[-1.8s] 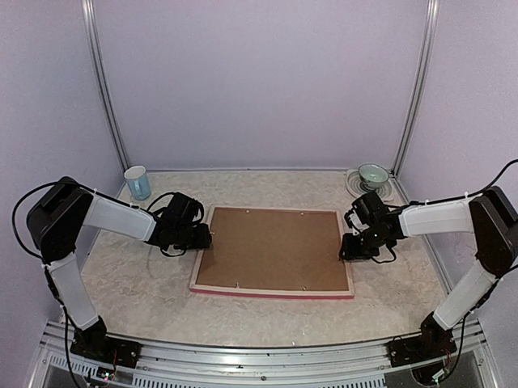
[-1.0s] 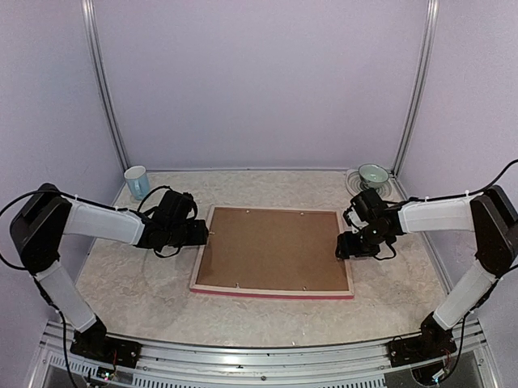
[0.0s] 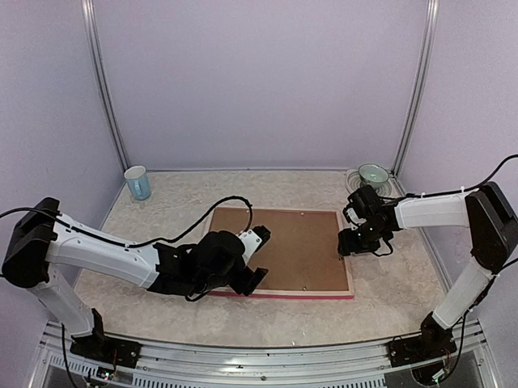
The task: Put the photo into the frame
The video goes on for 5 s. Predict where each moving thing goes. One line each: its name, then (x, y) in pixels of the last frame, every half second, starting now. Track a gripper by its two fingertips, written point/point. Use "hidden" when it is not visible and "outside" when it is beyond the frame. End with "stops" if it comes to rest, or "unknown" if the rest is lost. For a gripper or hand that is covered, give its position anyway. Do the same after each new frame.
robot's left gripper: (245, 251)/(266, 271) (291, 269)/(301, 294) (291, 286)/(296, 307) (291, 289)/(295, 304) (290, 288)/(294, 302) (290, 287)/(294, 301) (289, 285)/(293, 300) (289, 286)/(293, 298) (290, 286)/(294, 297) (288, 287)/(290, 295) (280, 281)/(283, 294)
robot's right gripper: (340, 250)/(357, 248) (340, 250)/(357, 248) (342, 254)/(358, 251) (342, 254)/(358, 252) (343, 255)/(357, 253) (341, 256)/(355, 254) (340, 256)/(354, 253) (344, 257)/(358, 253) (345, 258)/(362, 252) (327, 243)/(345, 234) (315, 272)/(330, 258)

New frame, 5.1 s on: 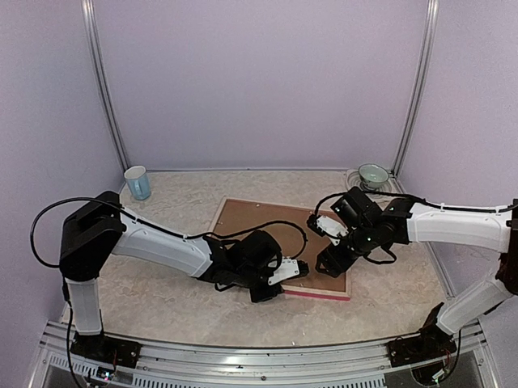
pink picture frame with photo: (278, 245) (277, 246) (276, 245) (275, 244) (274, 244) (268, 241) (266, 238) (263, 238) (262, 238) (261, 237) (260, 234)
robot's left gripper: (280, 282)/(282, 292) (287, 289)/(287, 291) (281, 283)/(282, 298) (281, 282)/(282, 289) (282, 283)/(282, 287) (277, 279)/(278, 283) (279, 271)/(279, 275) (278, 272)/(279, 276) (277, 272)/(278, 276) (278, 261)/(279, 271) (260, 192)/(278, 222)
robot's right gripper: (317, 269)/(332, 254) (325, 268)/(337, 249) (319, 272)/(326, 249) (316, 278)/(321, 252) (313, 293)/(316, 266) (316, 298)/(320, 273) (314, 297)/(316, 275) (316, 282)/(320, 266) (315, 274)/(317, 265) (315, 272)/(315, 266) (314, 261)/(314, 253)

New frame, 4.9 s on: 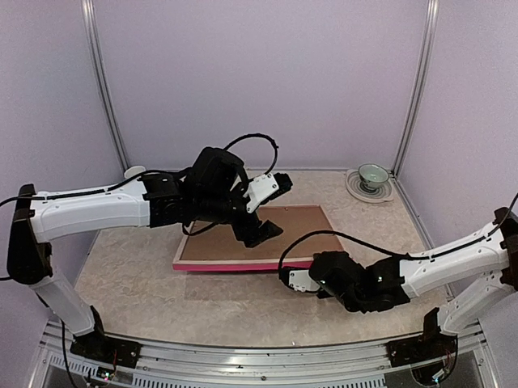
pink picture frame with photo: (261, 234) (257, 230) (259, 224) (264, 218) (277, 211) (285, 206) (301, 201) (312, 203) (307, 209) (297, 214) (286, 217)
robot's left gripper: (267, 203)/(281, 232) (206, 147)/(239, 164) (183, 144)/(219, 153) (181, 145)/(217, 152) (182, 146)/(217, 152) (184, 150)/(219, 155) (187, 158)/(222, 163) (190, 163)/(225, 168) (192, 171)/(226, 174) (202, 208)/(230, 205) (211, 230)/(233, 220)
robot's right gripper: (315, 264)/(316, 257) (310, 247)/(311, 239) (310, 237)/(311, 229) (304, 223)/(306, 214) (313, 195)/(317, 188) (317, 175)/(323, 172) (343, 172)/(349, 172) (356, 177)/(361, 180) (357, 192)/(361, 195) (352, 206)/(356, 210) (342, 212)/(345, 216)

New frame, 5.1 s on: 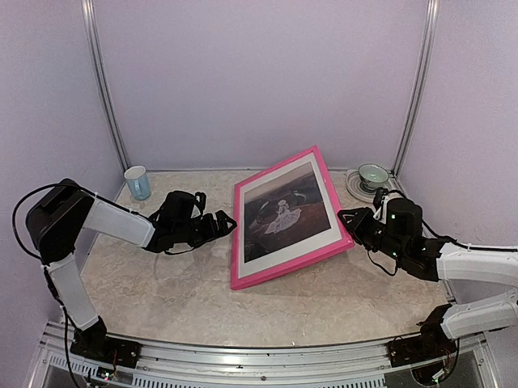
pink picture frame with photo: (285, 217) (270, 221) (265, 222) (258, 223) (253, 228) (255, 234) (264, 237) stops
robot's left gripper: (213, 234)/(235, 224) (216, 238)/(237, 227) (211, 238)/(232, 227) (204, 236)/(226, 225) (198, 234)/(220, 222) (200, 233)/(221, 221) (208, 238)/(231, 228) (211, 239)/(234, 229) (211, 239)/(232, 229) (205, 235)/(228, 224) (170, 194)/(197, 185)
robot's right gripper: (339, 214)/(342, 218) (326, 220)/(329, 224) (320, 225)/(322, 228) (312, 227)/(314, 230) (303, 240)/(307, 244) (300, 260)/(308, 265) (309, 261)/(318, 267) (308, 259)/(324, 265) (308, 260)/(326, 264) (311, 248)/(337, 247) (337, 207)/(365, 201)

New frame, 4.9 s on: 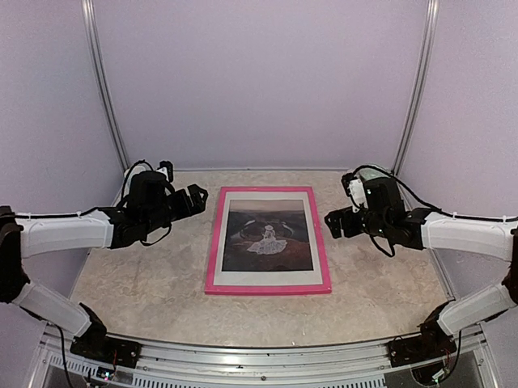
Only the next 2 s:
robot's left gripper: (179, 202)/(206, 193) (141, 178)/(171, 172) (119, 194)/(148, 190) (110, 196)/(138, 193) (83, 212)/(109, 202)
robot's right gripper: (326, 219)/(354, 211) (366, 173)/(395, 170) (389, 190)/(418, 189) (399, 206)/(429, 205) (395, 213)/(425, 212)

